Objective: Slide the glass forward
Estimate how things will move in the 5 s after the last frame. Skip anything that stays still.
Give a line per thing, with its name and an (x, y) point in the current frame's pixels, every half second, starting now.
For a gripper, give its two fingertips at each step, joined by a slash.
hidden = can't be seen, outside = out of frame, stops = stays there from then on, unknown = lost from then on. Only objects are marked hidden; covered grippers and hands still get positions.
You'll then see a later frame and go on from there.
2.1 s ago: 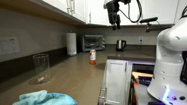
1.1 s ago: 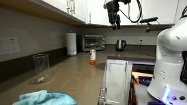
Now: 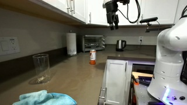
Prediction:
gripper: (117, 29)/(113, 30) (111, 29)/(107, 30) (96, 29)/(90, 29) (88, 32)/(82, 32) (87, 33)/(81, 33) (82, 34)/(75, 33) (74, 38)/(67, 37) (71, 40)/(63, 40) (68, 43)/(60, 43) (67, 44)/(59, 44) (61, 46)/(51, 45)

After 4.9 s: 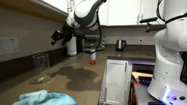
gripper: (62, 45)/(52, 45) (59, 48)/(49, 48) (56, 46)/(45, 46) (47, 47)/(35, 47) (46, 50)/(35, 51) (45, 49)/(35, 50) (43, 49)/(33, 50) (43, 50)/(32, 51) (41, 51)/(30, 53) (41, 55)/(30, 57) (42, 56)/(31, 60)

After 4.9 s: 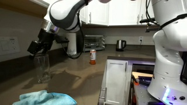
clear drinking glass: (42, 68) (42, 68) (42, 69) (43, 69) (42, 69) (42, 70) (41, 71) (39, 72) (40, 73) (43, 73) (46, 73)
gripper: (42, 56)/(31, 59) (42, 57)/(31, 60) (42, 58)/(31, 62) (43, 60)/(32, 63) (43, 61)/(34, 65) (43, 61)/(33, 65) (42, 62)/(32, 66) (41, 63)/(29, 67) (43, 63)/(30, 68) (45, 64)/(32, 67) (48, 63)/(36, 67)

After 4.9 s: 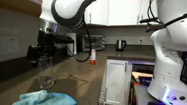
clear drinking glass: (45, 73) (49, 72) (54, 72) (59, 72) (63, 74) (66, 75) (67, 76) (72, 74) (77, 71) (75, 66) (72, 65)
gripper: (47, 63)/(35, 67) (51, 63)/(39, 67) (55, 63)/(44, 67) (61, 63)/(51, 67) (66, 65)/(55, 69) (68, 66)/(57, 70) (70, 67)/(59, 72) (72, 67)/(61, 71) (77, 63)/(68, 67) (76, 58)/(68, 61) (73, 57)/(65, 61)

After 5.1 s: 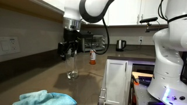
clear drinking glass: (71, 65) (69, 66) (68, 67) (68, 67) (68, 67) (67, 68) (67, 69) stops
gripper: (72, 57)/(64, 61) (70, 58)/(62, 62) (70, 57)/(61, 61) (69, 56)/(60, 60) (69, 56)/(59, 60) (70, 56)/(60, 61) (70, 57)/(60, 62) (71, 58)/(61, 63) (73, 58)/(62, 63) stops

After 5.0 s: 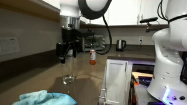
gripper: (74, 58)/(63, 63) (75, 58)/(64, 63) (74, 57)/(64, 63) (74, 57)/(63, 62) (74, 57)/(63, 62) (74, 57)/(63, 63) (75, 58)/(65, 63) (76, 57)/(66, 62) (77, 55)/(66, 60) (76, 54)/(65, 59) (76, 54)/(65, 58)

